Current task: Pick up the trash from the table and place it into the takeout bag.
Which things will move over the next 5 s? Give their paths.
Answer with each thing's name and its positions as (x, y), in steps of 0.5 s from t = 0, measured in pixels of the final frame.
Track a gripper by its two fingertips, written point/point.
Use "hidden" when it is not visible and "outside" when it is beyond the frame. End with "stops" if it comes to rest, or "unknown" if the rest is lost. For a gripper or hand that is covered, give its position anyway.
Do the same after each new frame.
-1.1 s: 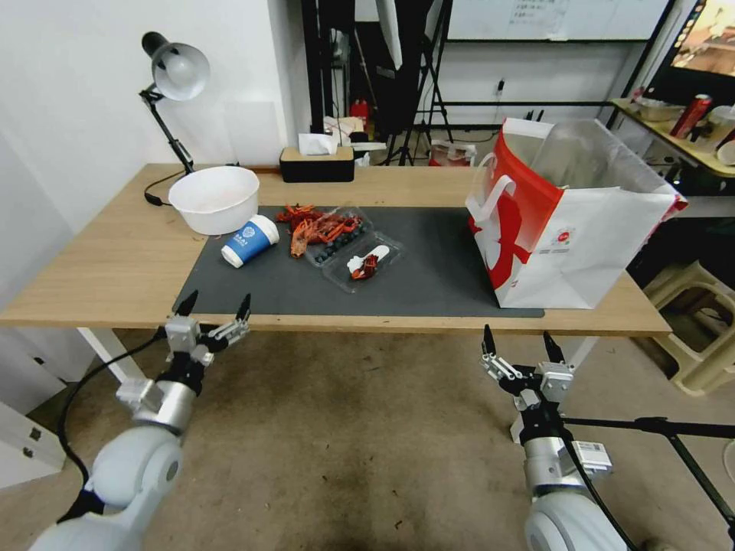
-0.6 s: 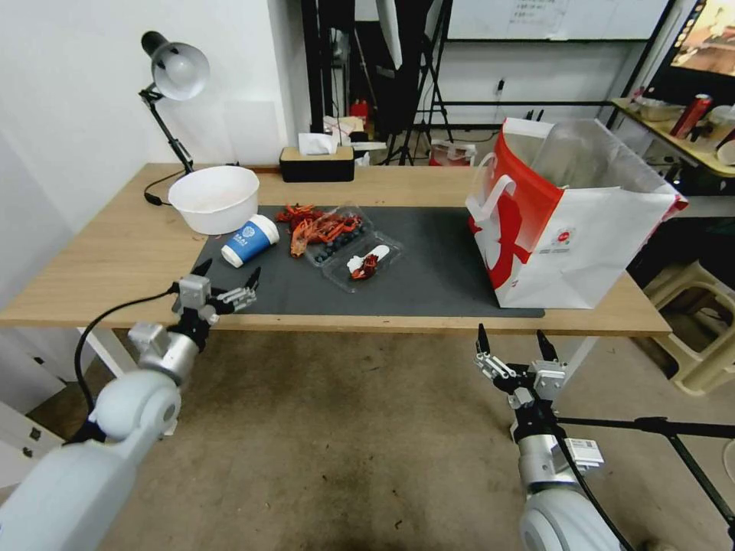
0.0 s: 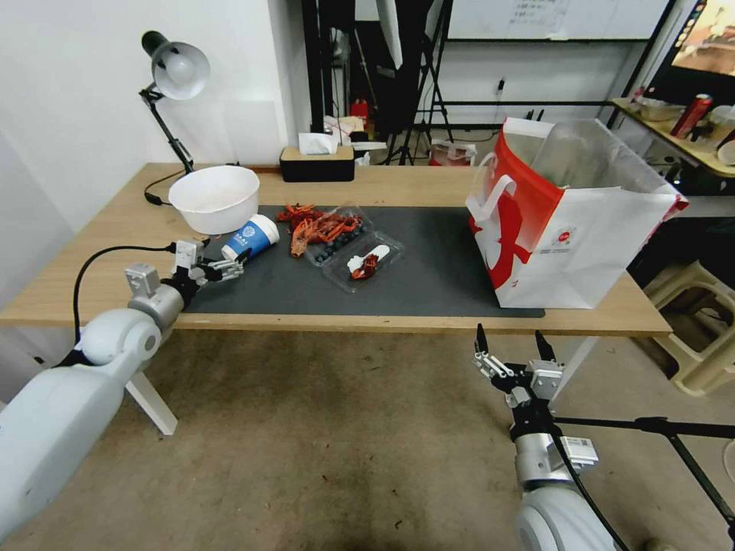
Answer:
blue and white paper cup: (250, 240) (251, 239) (256, 236) (276, 215) (341, 174) (431, 128) (518, 92) (592, 97) (611, 109) hidden hidden
robot's left gripper: (212, 241)/(251, 249) (231, 248)/(265, 259) (241, 245)/(261, 253) (261, 231)/(263, 232) (320, 180)/(321, 181) (399, 143)/(400, 144) (501, 106)/(503, 107) (568, 111)/(569, 112) (575, 119)/(586, 132) (536, 104)/(568, 135) (438, 114)/(480, 133)

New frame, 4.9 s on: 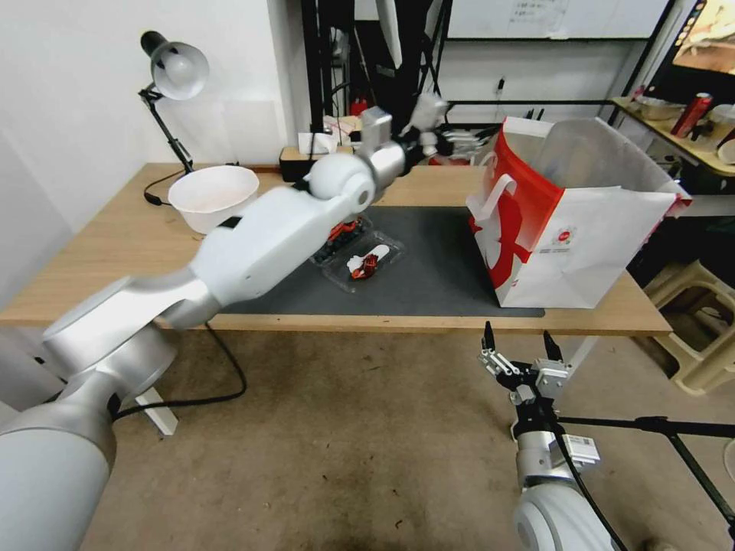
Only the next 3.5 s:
robot's left gripper: (457, 105)/(500, 127) (364, 128)/(405, 140) (290, 165)/(332, 173) (247, 203)/(292, 209) (232, 245)/(280, 251) (207, 285)/(257, 288) (205, 310)/(255, 311) (205, 313)/(254, 314)
robot's right gripper: (543, 332)/(488, 323) (542, 332)/(487, 323) (537, 331)/(482, 324) (533, 331)/(478, 324) (533, 331)/(478, 324) (532, 330)/(478, 323) (530, 331)/(475, 324) (526, 332)/(472, 326)

